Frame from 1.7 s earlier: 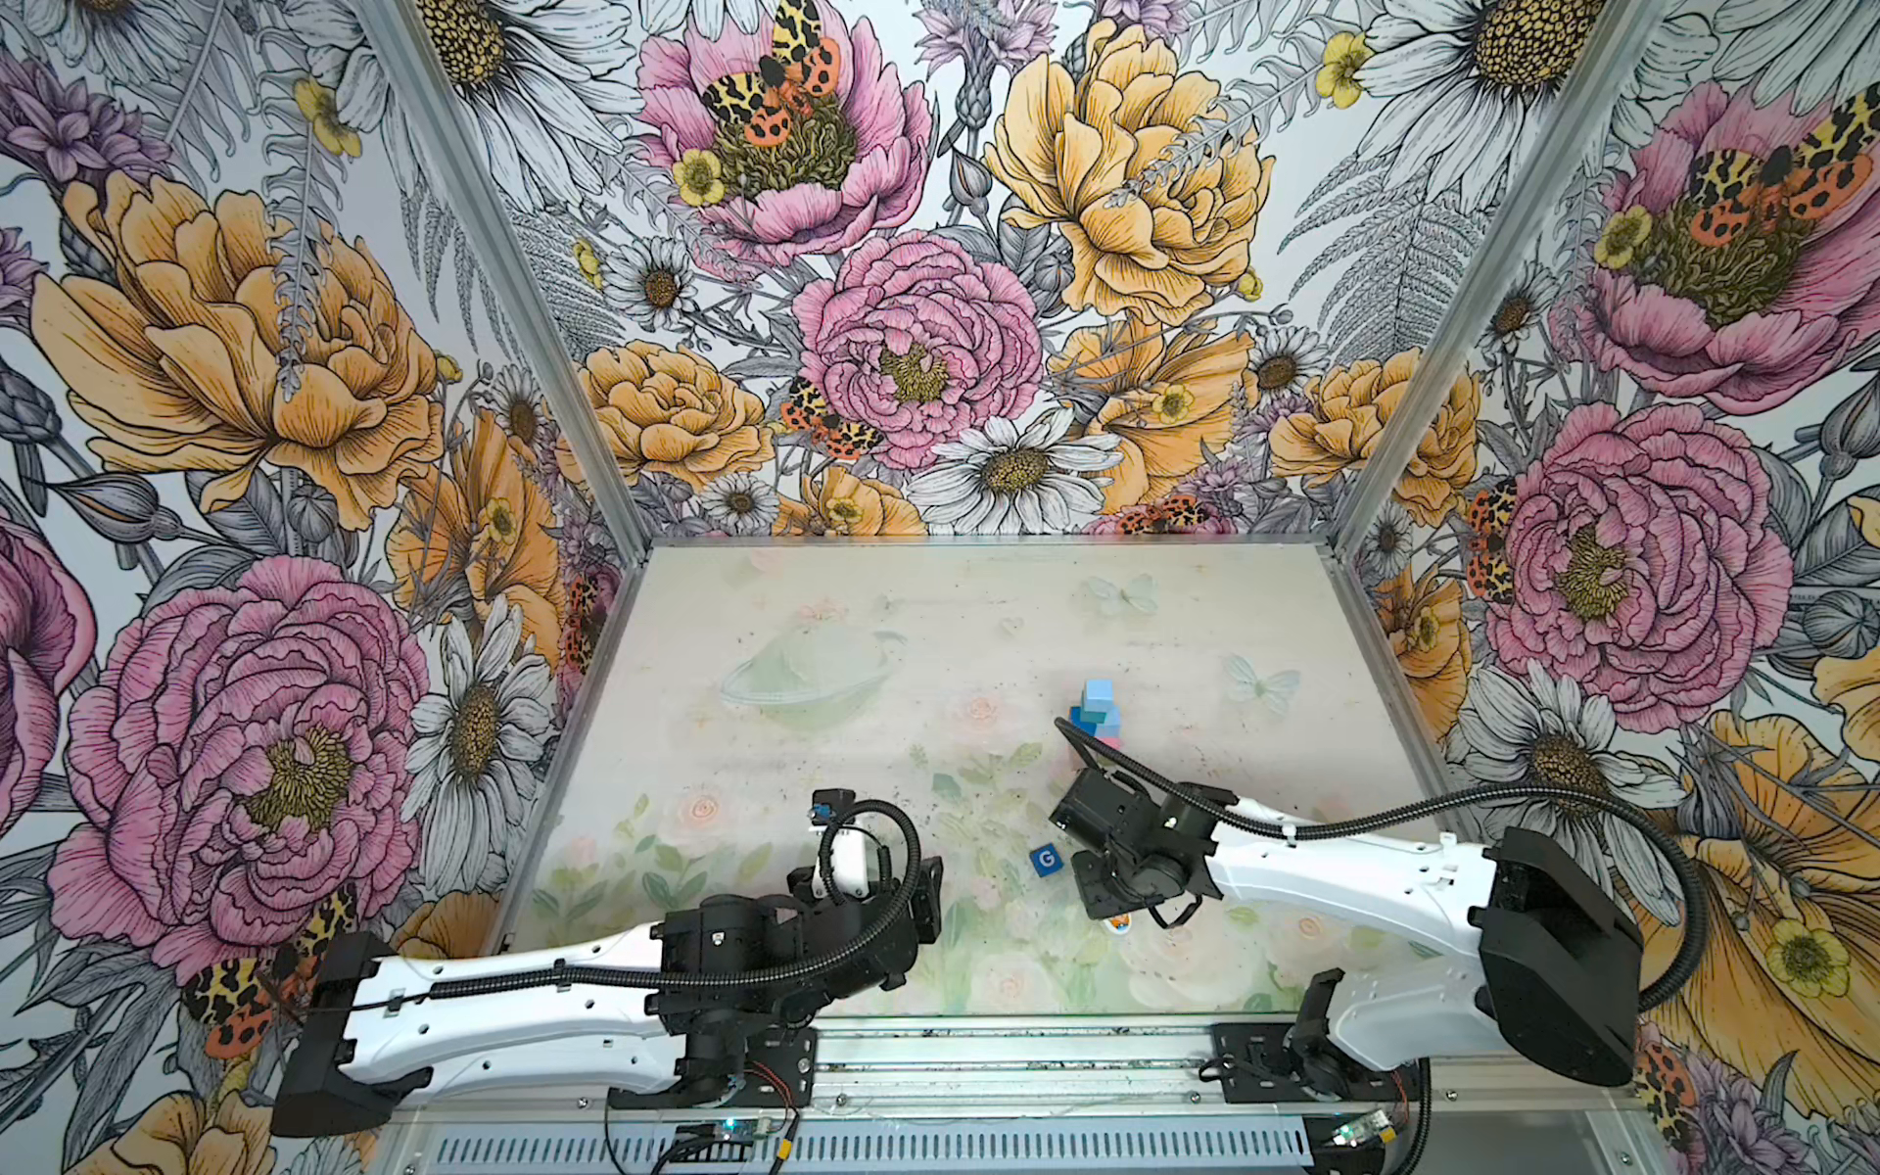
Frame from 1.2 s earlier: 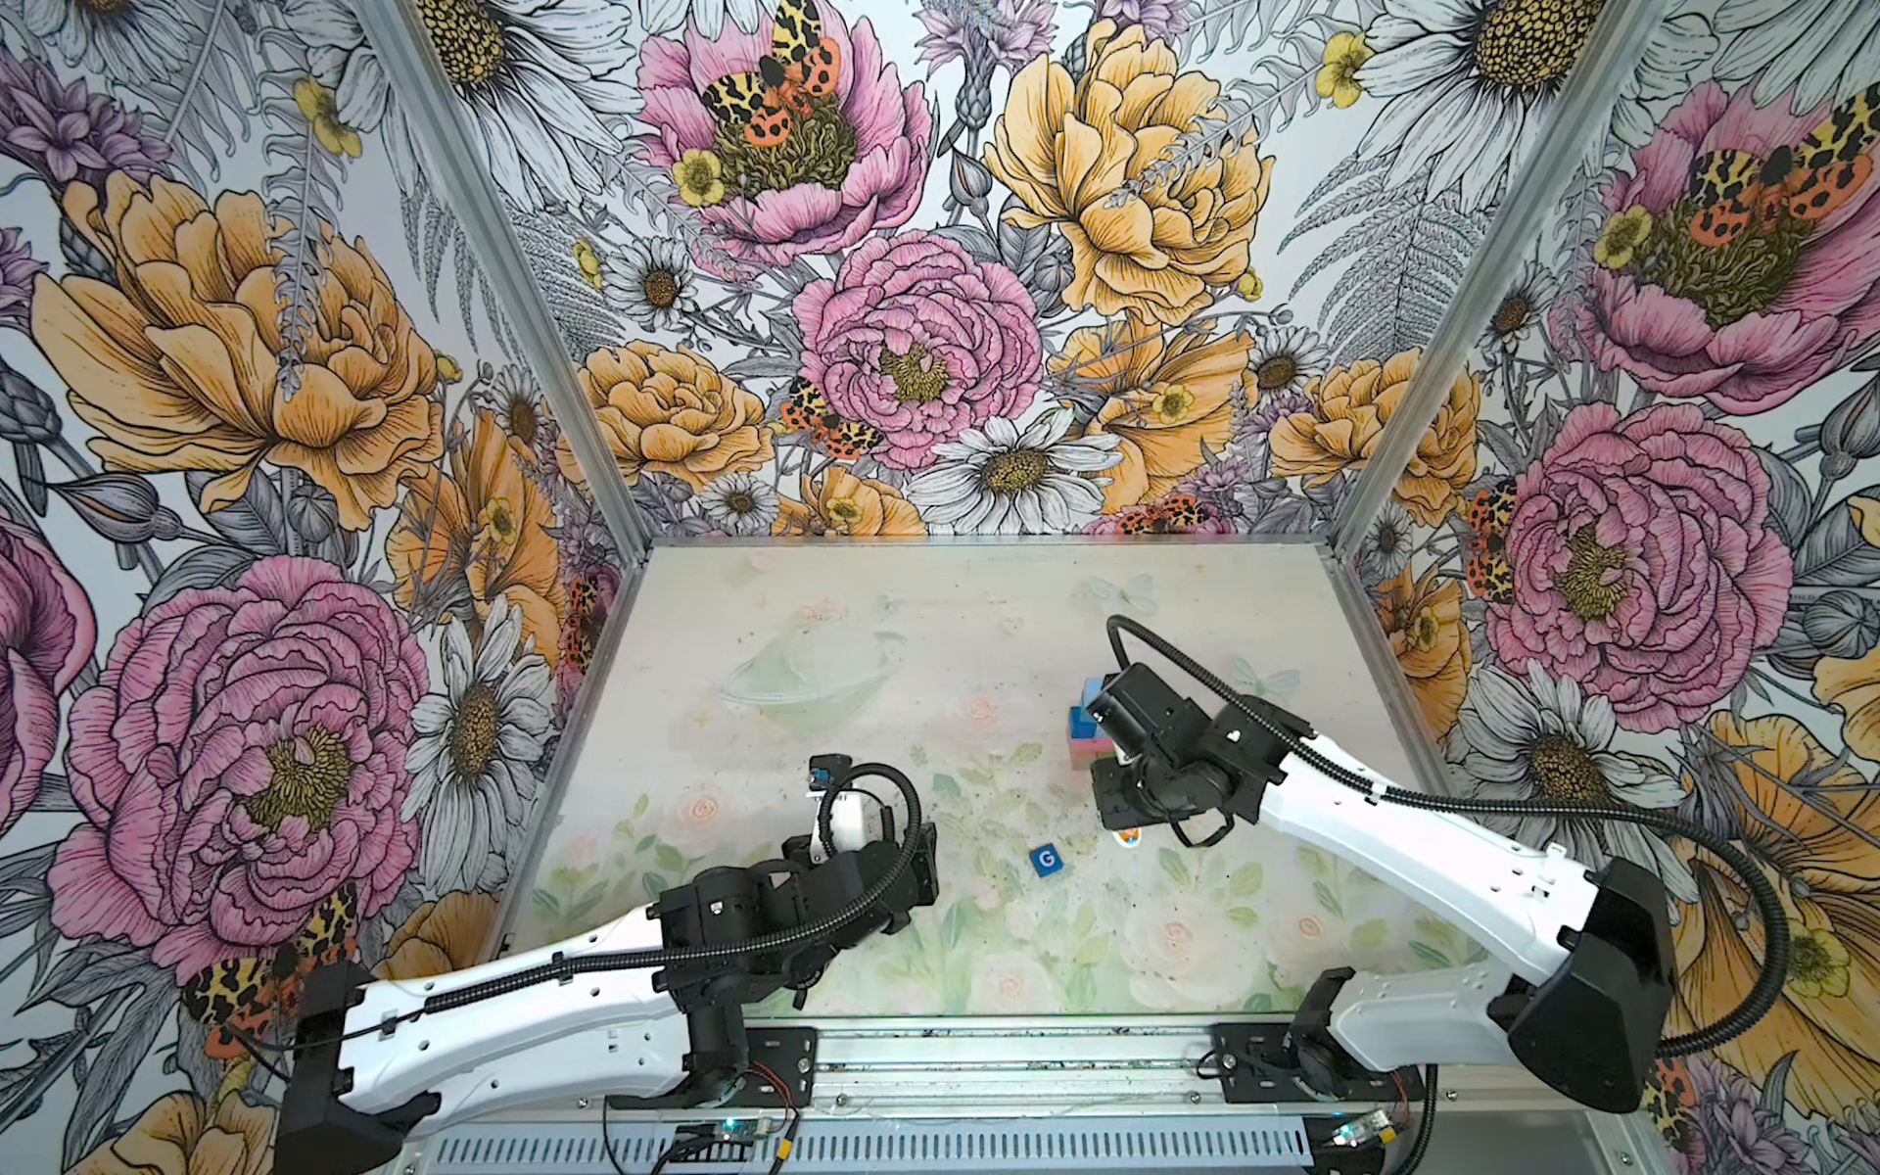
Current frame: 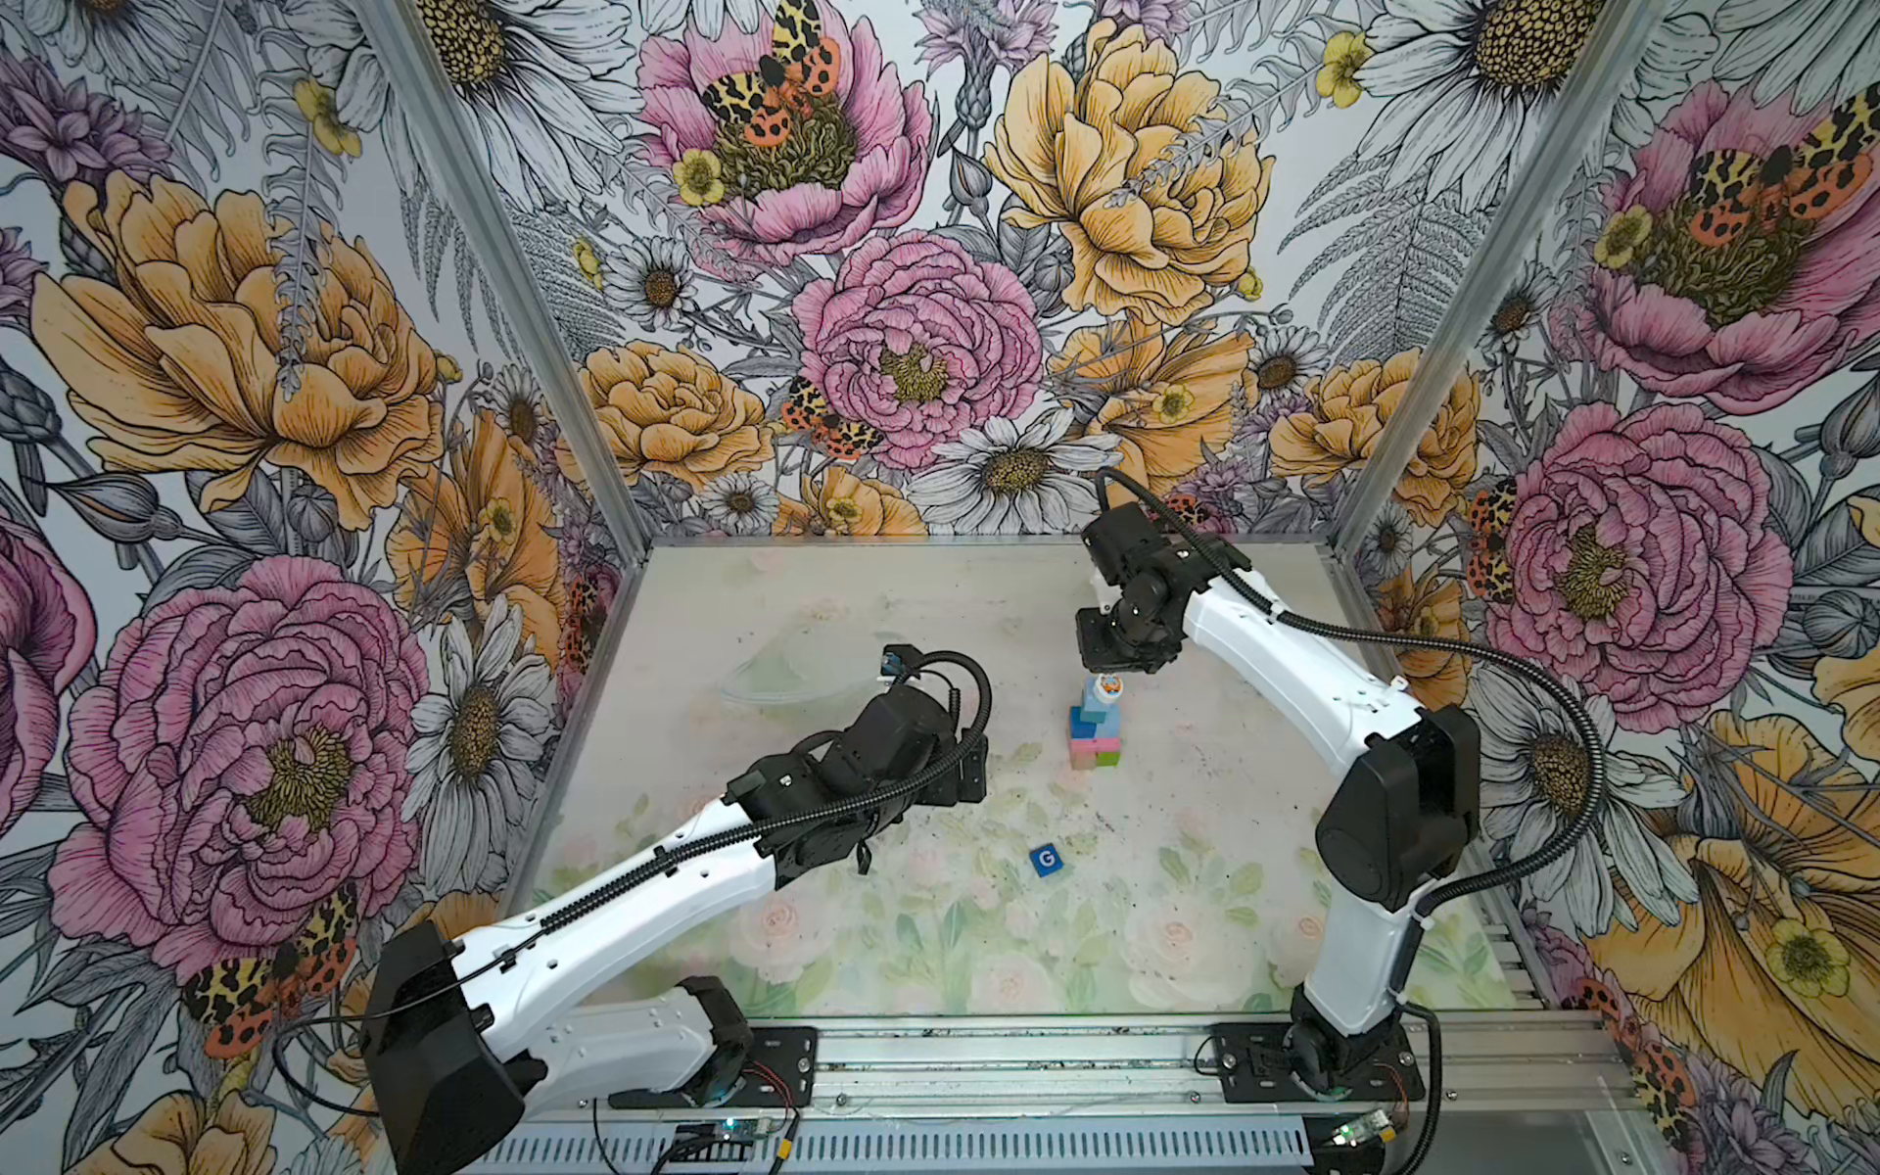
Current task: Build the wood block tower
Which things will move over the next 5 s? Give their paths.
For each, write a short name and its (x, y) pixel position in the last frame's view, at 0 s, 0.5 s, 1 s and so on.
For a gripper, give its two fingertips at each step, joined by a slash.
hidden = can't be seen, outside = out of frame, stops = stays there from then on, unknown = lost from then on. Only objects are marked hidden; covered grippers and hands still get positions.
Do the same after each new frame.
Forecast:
robot's left gripper: (904, 741)/(985, 745) (907, 738)/(987, 742) (904, 736)/(984, 739) (902, 735)/(983, 737) (898, 732)/(979, 733) (877, 750)/(958, 752) (891, 867)/(969, 889) (890, 883)/(968, 905) (883, 876)/(960, 895) (875, 871)/(953, 888) (873, 869)/(950, 884)
robot's right gripper: (1096, 661)/(1109, 661) (1093, 659)/(1106, 658) (1089, 663)/(1101, 662) (1087, 662)/(1104, 661) (1080, 658)/(1108, 655) (1099, 638)/(1138, 635) (1083, 821)/(1122, 812) (1062, 846)/(1103, 837) (1037, 864)/(1077, 853) (1035, 864)/(1072, 854) (1034, 863)/(1061, 855)

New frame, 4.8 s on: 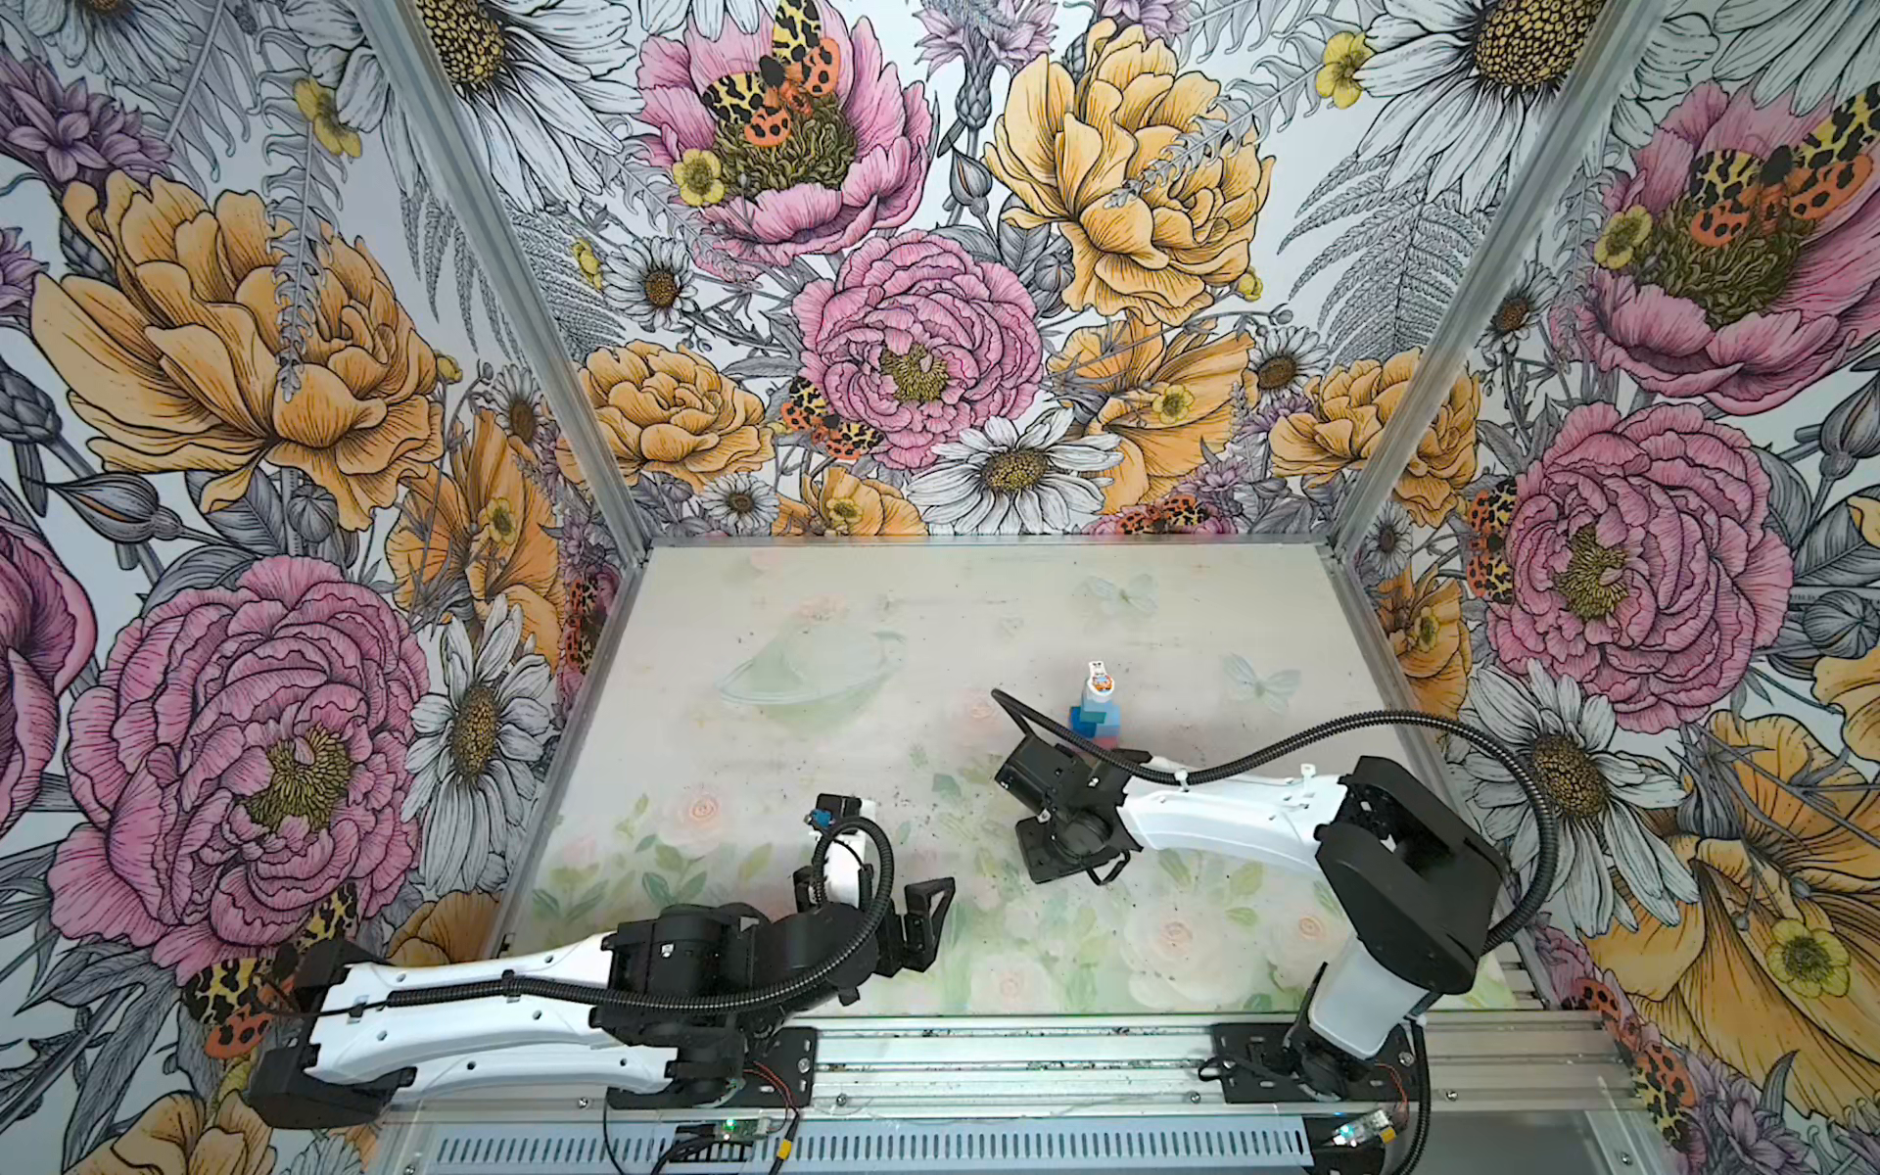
robot's left gripper: (874, 870)/(952, 886) (870, 866)/(948, 880) (863, 857)/(941, 868) (851, 840)/(929, 847) (847, 798)/(927, 801) (880, 756)/(958, 761) (899, 737)/(976, 745) stops
robot's right gripper: (1033, 862)/(1063, 853) (1037, 861)/(1058, 855) (1036, 849)/(1058, 844) (1034, 812)/(1056, 807) (1076, 712)/(1100, 709) (1097, 682)/(1121, 680) stops

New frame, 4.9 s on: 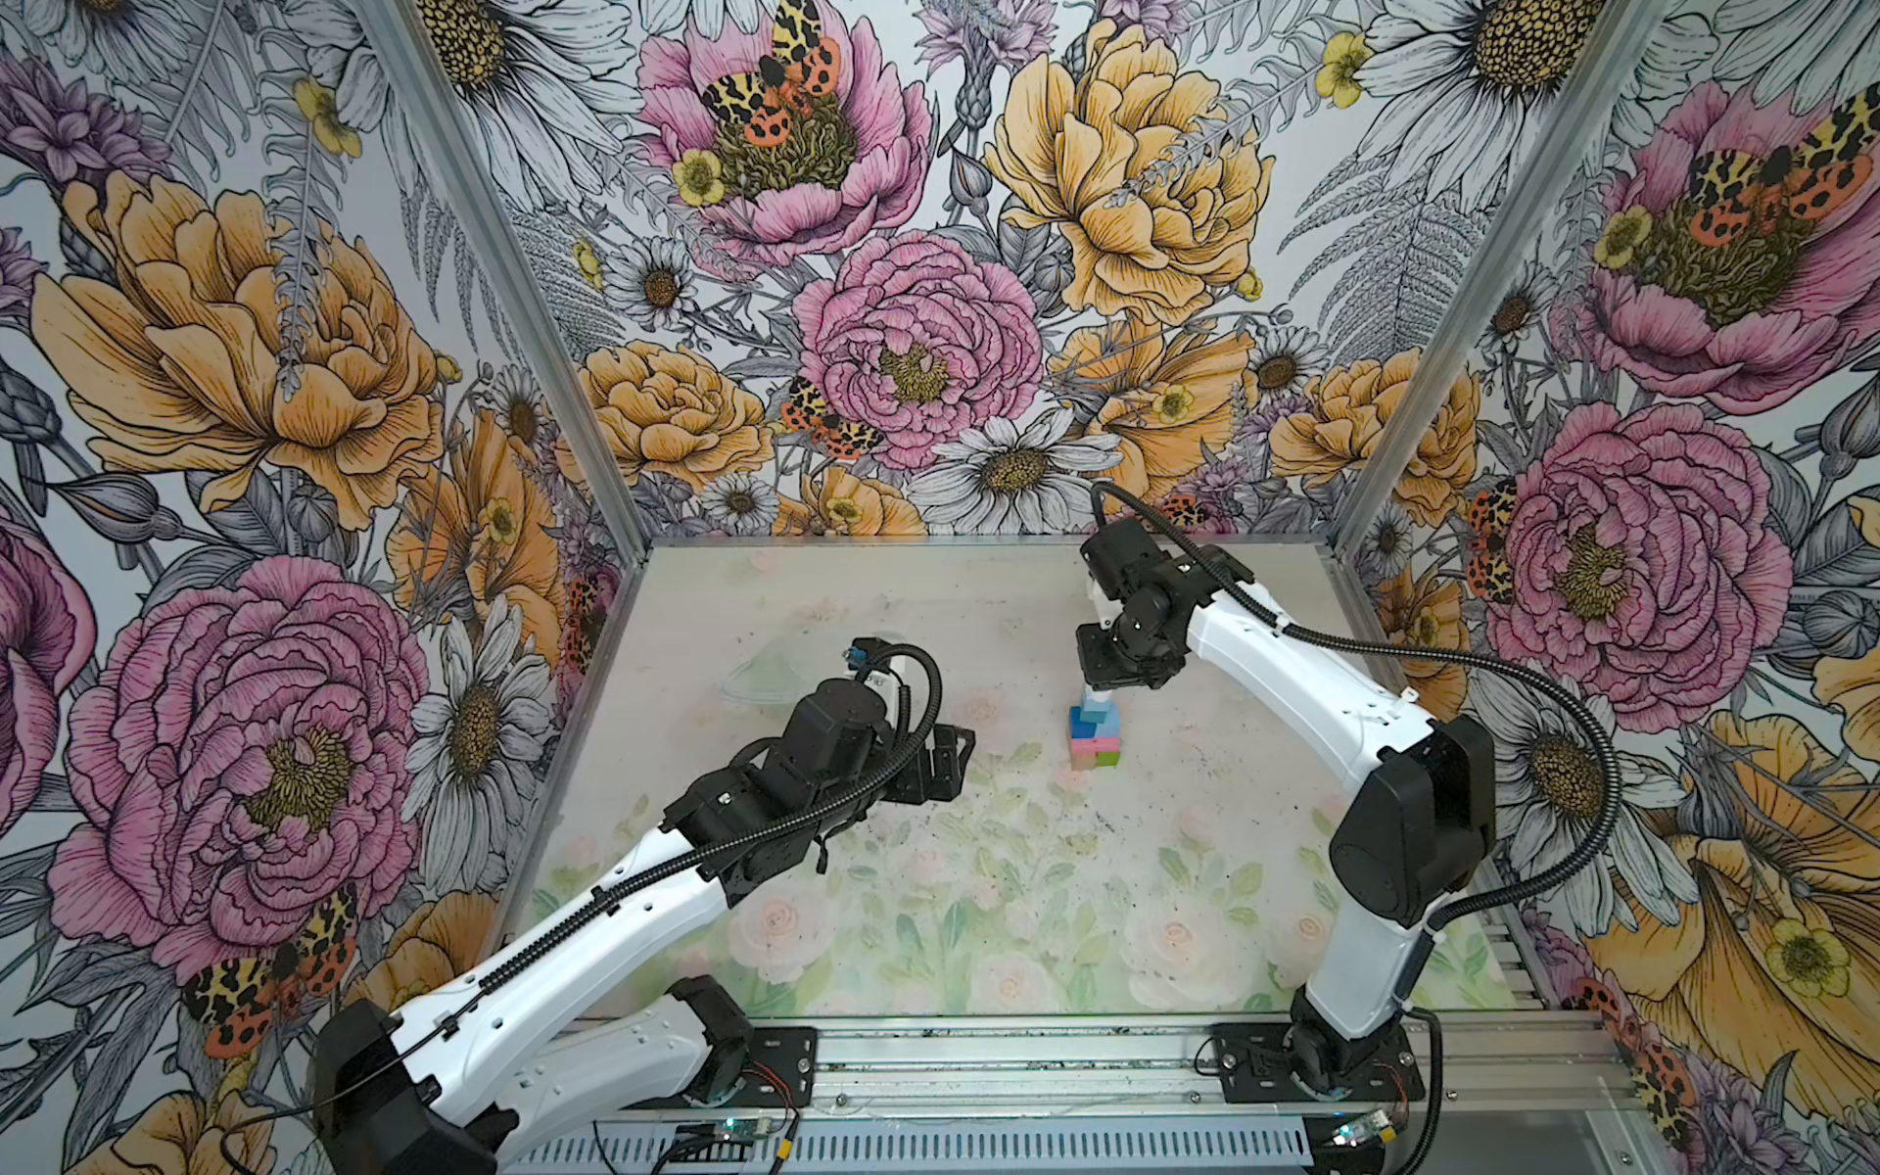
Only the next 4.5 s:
robot's left gripper: (896, 733)/(972, 739) (894, 731)/(970, 737) (802, 705)/(887, 704) (738, 729)/(827, 723) (679, 735)/(763, 717) (695, 713)/(772, 699) (691, 677)/(766, 664) stops
robot's right gripper: (1093, 677)/(1116, 674) (1080, 672)/(1125, 667) (1206, 620)/(1295, 633) (1274, 707)/(1360, 735) (1274, 709)/(1354, 737) (1269, 688)/(1344, 714) (1268, 681)/(1343, 705) (1232, 679)/(1307, 690) stops

